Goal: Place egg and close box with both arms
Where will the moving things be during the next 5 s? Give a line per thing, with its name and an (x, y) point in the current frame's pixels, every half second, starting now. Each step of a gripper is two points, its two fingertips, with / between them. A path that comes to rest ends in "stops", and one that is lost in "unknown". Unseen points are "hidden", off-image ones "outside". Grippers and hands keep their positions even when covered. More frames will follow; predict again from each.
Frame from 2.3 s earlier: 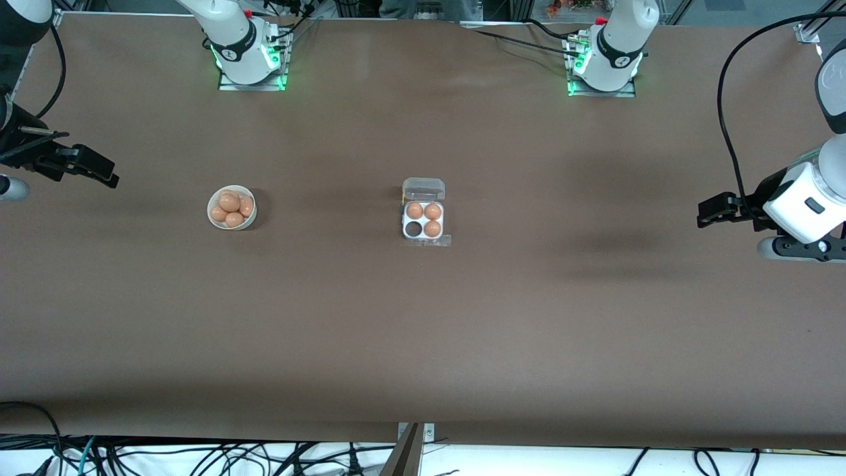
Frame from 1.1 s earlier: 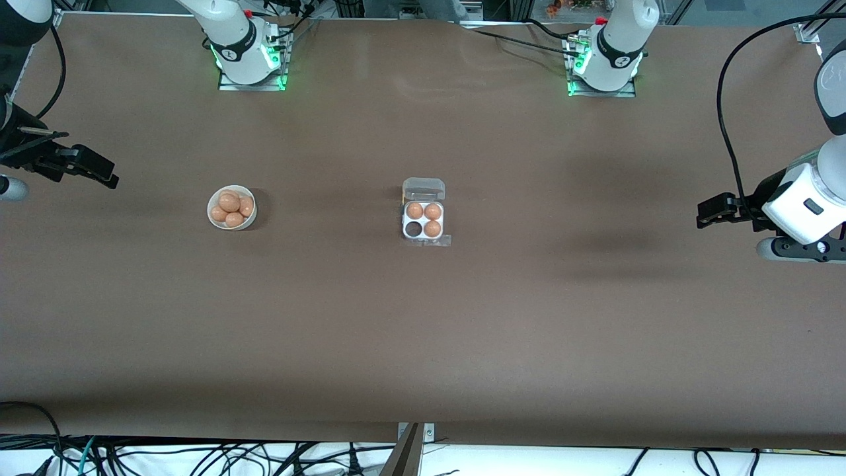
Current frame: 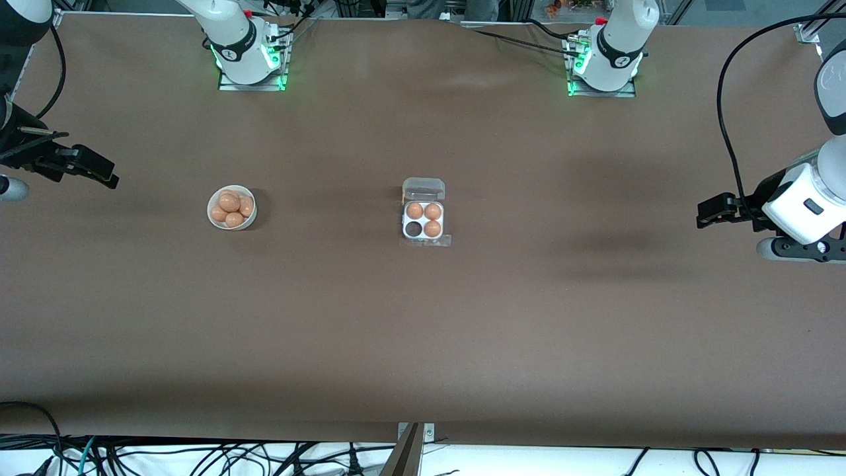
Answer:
robot's right gripper: (63, 178)/(114, 184) (89, 186)/(137, 191) (159, 221)/(201, 222) (197, 215)/(234, 215) (210, 205)/(245, 204) (213, 202)/(248, 201) (213, 203)/(247, 201) (213, 203)/(247, 201) (213, 204)/(247, 203) stops

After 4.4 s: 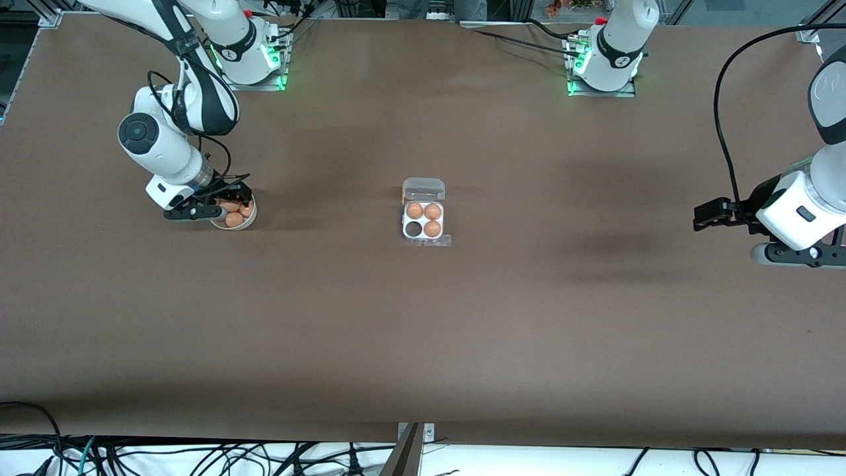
brown egg: (229, 202) (229, 202) (229, 202) (229, 202) (229, 202) (241, 208) (267, 211) (315, 220) (381, 229) (413, 226) (416, 225)
robot's right gripper: (215, 206)/(246, 204) (219, 207)/(241, 206) (221, 208)/(240, 206) (222, 208)/(239, 206) (221, 208)/(239, 207) (219, 211)/(237, 209) (239, 212)/(257, 211) (299, 222)/(318, 223) (370, 231)/(388, 232) (397, 225)/(415, 226) (398, 223)/(416, 224)

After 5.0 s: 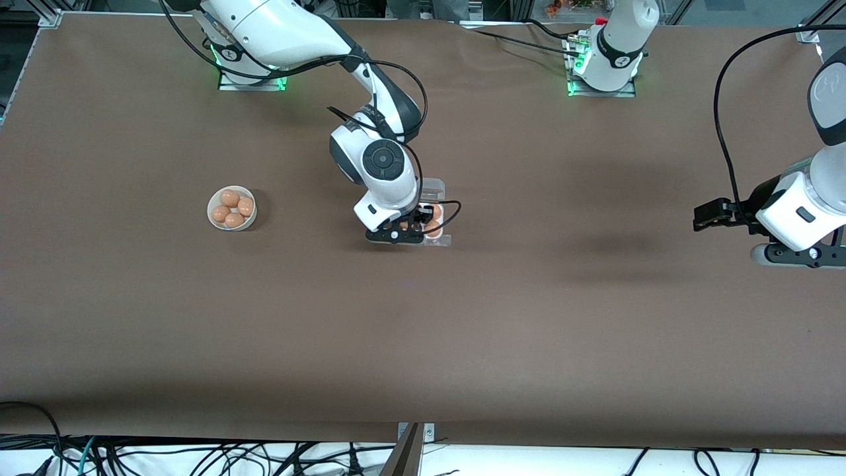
robot's left gripper: (697, 226)/(748, 228) (697, 226)/(748, 228) (693, 226)/(743, 228) (600, 215)/(644, 214) (491, 177)/(508, 176) (454, 161)/(459, 160) (434, 150)/(440, 149) (423, 160)/(428, 159) (418, 174)/(425, 173) (427, 195)/(437, 193) (443, 235)/(477, 228)
robot's right gripper: (398, 223)/(416, 224) (398, 224)/(419, 225) (382, 232)/(417, 234) (288, 254)/(327, 259) (187, 243)/(231, 251) (98, 189)/(145, 197) (72, 176)/(124, 182) (58, 173)/(111, 179) (64, 176)/(116, 181) stops

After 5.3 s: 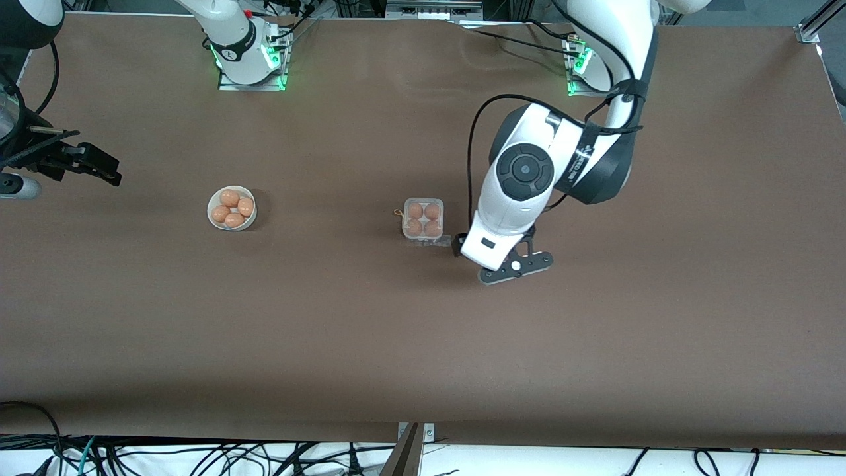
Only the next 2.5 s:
robot's left gripper: (467, 252)/(508, 242) (526, 253)/(570, 242) (622, 268)/(672, 259) (700, 242)/(755, 240) (700, 202)/(754, 200) (696, 185)/(747, 183)

